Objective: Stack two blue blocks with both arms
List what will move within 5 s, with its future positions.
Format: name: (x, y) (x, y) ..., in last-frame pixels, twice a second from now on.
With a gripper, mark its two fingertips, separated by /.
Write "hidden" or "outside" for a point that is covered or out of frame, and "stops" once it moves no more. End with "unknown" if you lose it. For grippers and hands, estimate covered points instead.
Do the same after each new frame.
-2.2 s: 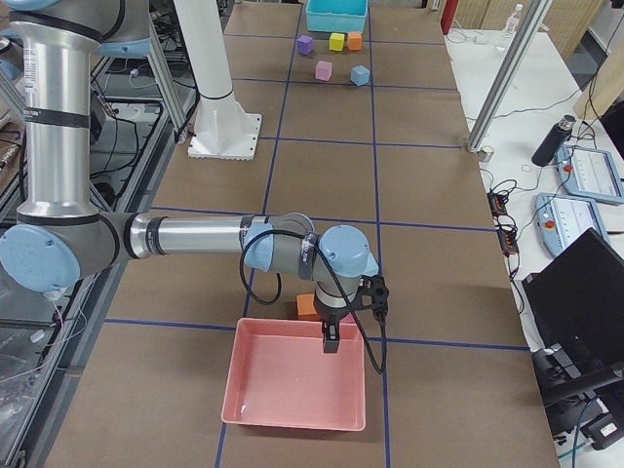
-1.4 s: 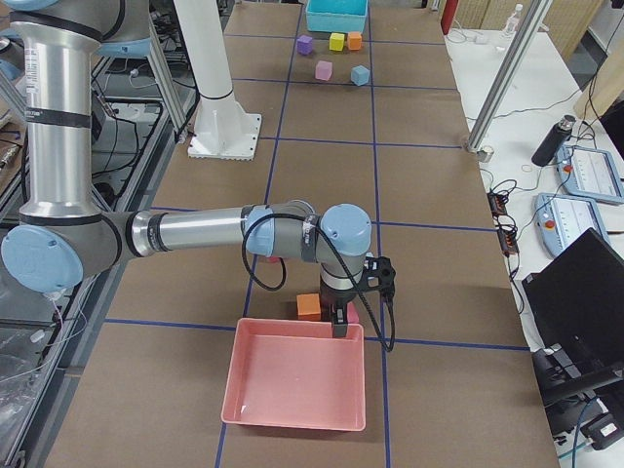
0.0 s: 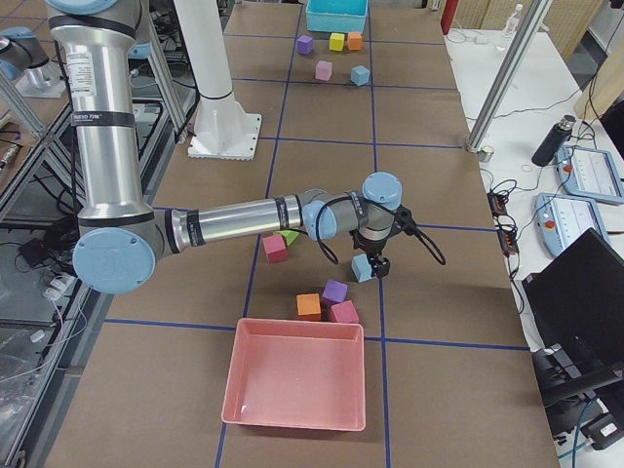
light blue block: (364, 267) (364, 268) (364, 269) (365, 269) (365, 270) (366, 264) (363, 231) (357, 176) (348, 147) (337, 133) (333, 132)
robot's right gripper: (358, 250)/(374, 275) (357, 253)/(370, 278) (358, 256)/(370, 280) (358, 256)/(370, 279) (358, 260)/(370, 282) (361, 262)/(369, 277) (369, 234)/(376, 248) (361, 174)/(363, 186) (342, 132)/(341, 142) (334, 129)/(332, 138) (333, 132)/(332, 141)

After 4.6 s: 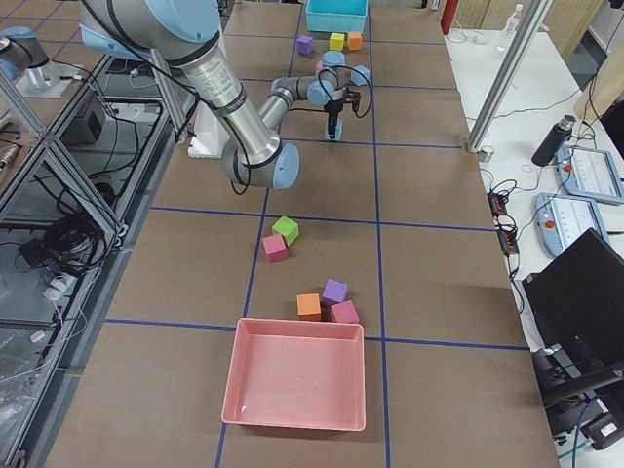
robot's left gripper: outside outside outside outside outside outside outside/(354, 4) (369, 13)/(359, 20) (378, 28)/(367, 34) (381, 49)/(369, 54) (377, 58)/(363, 62)
robot's right gripper: (333, 130)/(332, 139) (333, 133)/(333, 142) (333, 134)/(333, 144) (336, 125)/(336, 139) (348, 105)/(348, 120) (361, 130)/(367, 147) (374, 171)/(386, 190) (369, 238)/(384, 263) (360, 289)/(371, 322) (333, 315)/(337, 351) (324, 319)/(325, 355)

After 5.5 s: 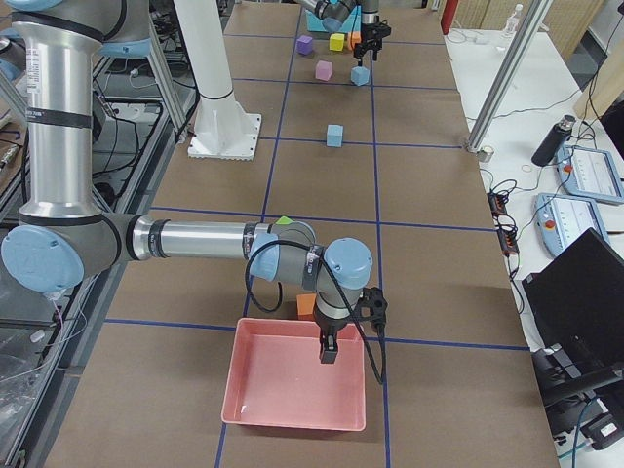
light blue block: (360, 75) (360, 75) (360, 75) (360, 75) (360, 77) (360, 81) (357, 87) (347, 100) (337, 111) (333, 118) (334, 120)
robot's left gripper: (372, 63)/(358, 68) (368, 66)/(354, 72) (364, 69)/(351, 74) (361, 74)/(347, 79) (360, 77)/(348, 82) (361, 80)/(353, 83) (353, 93)/(348, 97) (342, 108)/(339, 114) (331, 112)/(329, 119) (330, 121)/(328, 129) (331, 122)/(329, 131)

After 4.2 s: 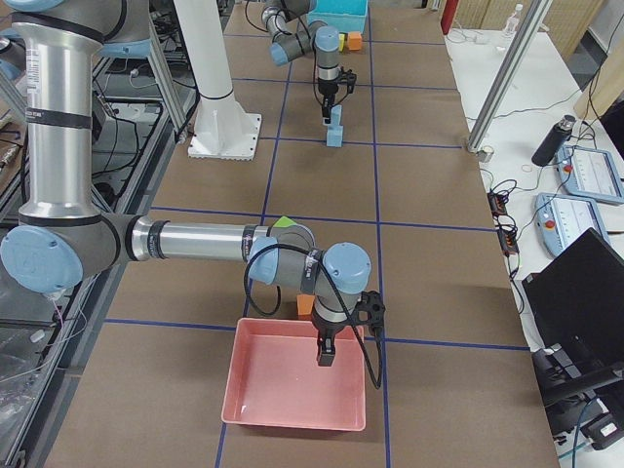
robot's left gripper: (329, 117)/(327, 124) (331, 122)/(328, 130) (331, 122)/(329, 131) (332, 122)/(330, 130) (333, 123)/(330, 131) (333, 122)/(331, 132) (339, 113)/(335, 126) (345, 89)/(340, 102) (351, 57)/(342, 66) (359, 20)/(352, 29) outside/(349, 3)

